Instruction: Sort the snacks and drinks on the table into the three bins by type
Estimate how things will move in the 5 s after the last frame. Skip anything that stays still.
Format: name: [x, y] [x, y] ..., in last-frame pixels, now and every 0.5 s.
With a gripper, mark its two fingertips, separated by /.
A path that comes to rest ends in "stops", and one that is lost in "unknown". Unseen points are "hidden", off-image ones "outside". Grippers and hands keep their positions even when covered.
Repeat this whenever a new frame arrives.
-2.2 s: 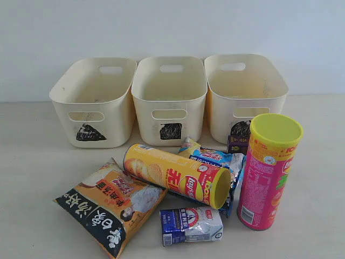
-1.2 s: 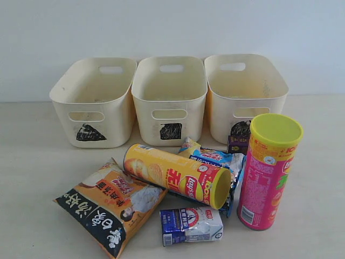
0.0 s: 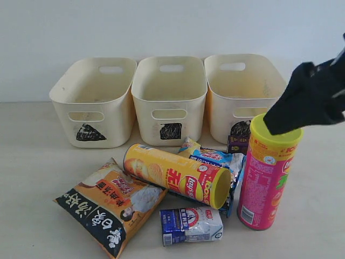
pink chip can: [267, 172] [265, 175] [263, 178] [261, 168] [223, 76] [140, 36] [94, 44] [97, 77] [103, 95] stops
yellow chip can: [177, 175] [176, 175] [175, 175] [174, 175] [167, 172] [163, 171] stops
robot's right gripper: [271, 125]/[318, 110] [252, 143]/[300, 132] [245, 150]/[289, 142] [251, 147]/[284, 141] [224, 15]/[258, 21] outside [69, 6]/outside [75, 64]/[104, 54] [45, 32]/[74, 23] [84, 132]/[84, 132] [138, 122]/[139, 122]

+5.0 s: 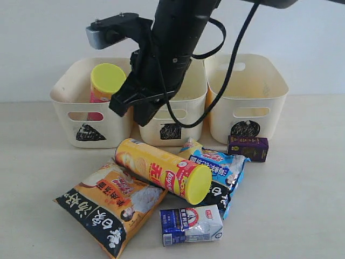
yellow chip can: [163, 171] [163, 171] [161, 171] [155, 154] [108, 109] [77, 79] [70, 57] [64, 38] [74, 66] [83, 93] [85, 98]
robot's right gripper: [138, 122]/[139, 122] [144, 174]/[170, 149] [150, 190]/[174, 165] [148, 165]/[169, 145] [95, 126]/[126, 114] [49, 21]/[88, 27] outside/[78, 5] [44, 35]/[77, 43] [42, 37]/[82, 47] [76, 18]/[79, 19] [107, 69]/[107, 69]

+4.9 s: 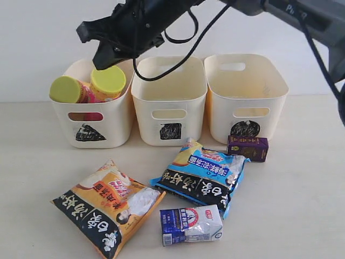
blue noodle packet: [202, 177] [202, 177] [202, 177] [202, 177] [202, 177] [201, 177] [196, 176] [191, 176] [191, 166] [216, 117] [241, 69]
robot's right gripper: [97, 65]/[97, 65] [149, 85]/[149, 85] [230, 143]/[230, 143] [257, 165]/[257, 165] [241, 188]/[253, 203] [235, 155]/[254, 180] [206, 164]/[228, 183] [196, 170]/[207, 177] [200, 166]/[201, 166] [201, 134]/[201, 134] [242, 56]/[242, 56]

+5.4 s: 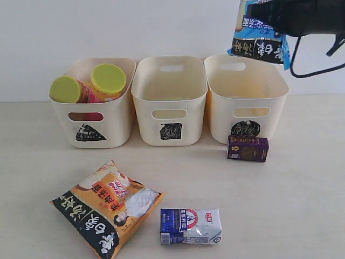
blue noodle packet: [261, 30] [246, 76] [250, 92] stops
orange noodle packet: [107, 208] [107, 208] [107, 208] [107, 208] [107, 208] [107, 208] [107, 208] [107, 208] [107, 208] [105, 208] [100, 208]
robot's right gripper: [270, 18]/[271, 18] [236, 48]/[262, 48] [234, 7]/[239, 7] [184, 46]/[185, 46] [170, 110]/[171, 110] [153, 157]/[153, 157] [141, 168]/[171, 175] [141, 188]/[172, 200] [127, 186]/[156, 199] [111, 193]/[143, 203] [111, 198]/[136, 205]

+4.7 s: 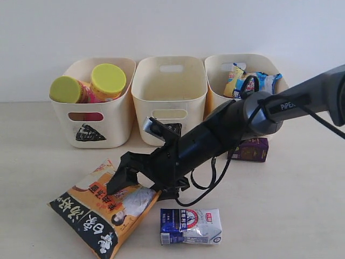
orange noodle packet: [105, 208] [96, 209] [97, 208] [105, 205] [120, 200] [136, 193] [140, 200] [140, 200] [140, 200] [140, 199] [144, 196]
robot's right gripper: [109, 193]/[142, 202] [119, 203]/[133, 207] [126, 208]/[126, 208] [130, 178]/[131, 178] [126, 185]/[126, 185] [150, 149]/[150, 149] [166, 142]/[167, 142] [158, 142]/[181, 159] [130, 182]/[157, 194] [118, 179]/[145, 194] [128, 183]/[137, 188]

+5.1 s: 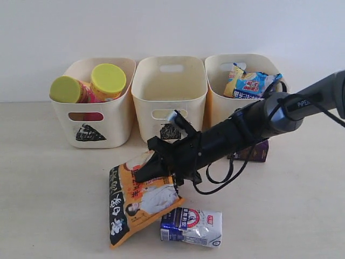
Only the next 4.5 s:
orange noodle packet: [144, 195] [166, 139] [217, 85] [267, 30] [250, 55] [234, 86] [230, 89] stops
robot's right gripper: [135, 177]/[144, 182] [156, 114]/[162, 121] [236, 32]/[241, 41] [268, 16]/[278, 22] [242, 47]/[253, 49] [231, 57]/[258, 62] [243, 38]/[246, 38] [298, 82]/[298, 82] [291, 124]/[291, 124] [267, 156]/[286, 132]

